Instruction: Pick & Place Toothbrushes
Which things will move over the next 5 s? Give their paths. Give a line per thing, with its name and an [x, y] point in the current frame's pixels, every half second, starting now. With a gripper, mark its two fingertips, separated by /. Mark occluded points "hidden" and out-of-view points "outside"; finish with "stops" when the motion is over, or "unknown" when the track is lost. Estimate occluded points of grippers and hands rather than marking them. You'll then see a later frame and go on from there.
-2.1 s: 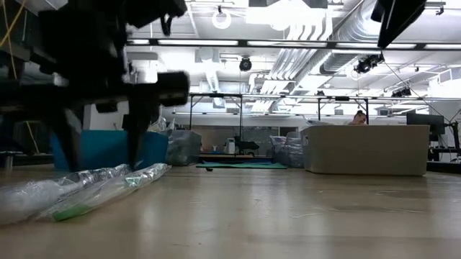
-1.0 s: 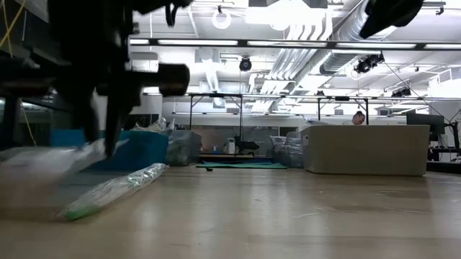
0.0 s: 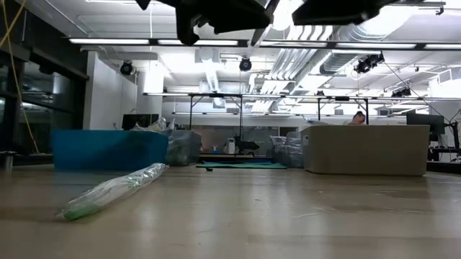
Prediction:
white toothbrush in clear wrapper: [265, 19] [264, 22] [261, 28] [285, 41] [310, 66] [303, 90] [296, 115] [291, 135] [290, 139] stops
robot's left gripper: [272, 20]/[271, 21] [271, 22]/[270, 23] [268, 31]/[262, 37] [214, 58]/[202, 69] [190, 88]/[180, 96] [180, 76]/[171, 84] [175, 78]/[165, 87] [175, 78]/[165, 87] [177, 85]/[160, 93] [168, 126]/[143, 132] [160, 146]/[133, 154]
robot's right gripper: [295, 19]/[297, 23] outside outside [285, 20]/[286, 21] [304, 58]/[304, 59] [306, 100]/[306, 101] [304, 126]/[305, 126] [303, 133]/[306, 134] [310, 97]/[316, 101] [309, 56]/[312, 63] [323, 32]/[325, 41]

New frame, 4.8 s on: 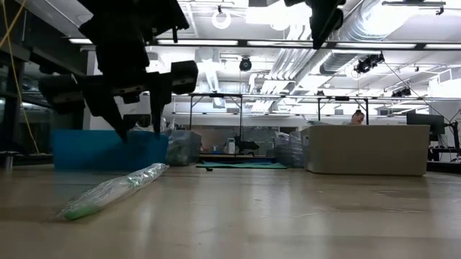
green toothbrush in clear wrapper: [114, 191] [114, 191] [114, 191] [113, 191] [143, 145] [165, 124] [184, 112] [170, 123] [172, 129] [175, 133] [177, 136]
robot's left gripper: [156, 138]/[129, 144] [151, 149]/[122, 159] [166, 153]/[137, 164] [157, 178]/[130, 184] [143, 172]/[142, 172] [200, 92]/[200, 92] [175, 109]/[175, 109] [156, 116]/[156, 116] [164, 128]/[164, 128] [167, 139]/[166, 139] [175, 130]/[164, 137]
robot's right gripper: [317, 42]/[318, 50] [338, 12]/[339, 24] outside outside outside/[346, 11] [334, 55]/[338, 58] [330, 60]/[334, 62] [318, 67]/[324, 68] [310, 74]/[317, 73] [310, 75]/[317, 74] [314, 79]/[320, 79]

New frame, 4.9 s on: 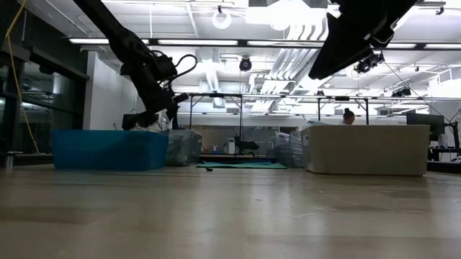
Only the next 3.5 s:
robot's left gripper: [176, 134]/[165, 139] [175, 106]/[165, 113] [162, 54]/[145, 57] [153, 35]/[134, 40] [135, 32]/[118, 37] [125, 45]/[110, 50] [125, 52]/[110, 52] [128, 86]/[120, 88]
robot's right gripper: [311, 76]/[318, 76] [315, 79]/[320, 79] [350, 55]/[356, 62] [340, 22]/[330, 42] [360, 64]/[350, 78] [370, 63]/[360, 76] [367, 67]/[358, 79] [362, 69]/[355, 82]

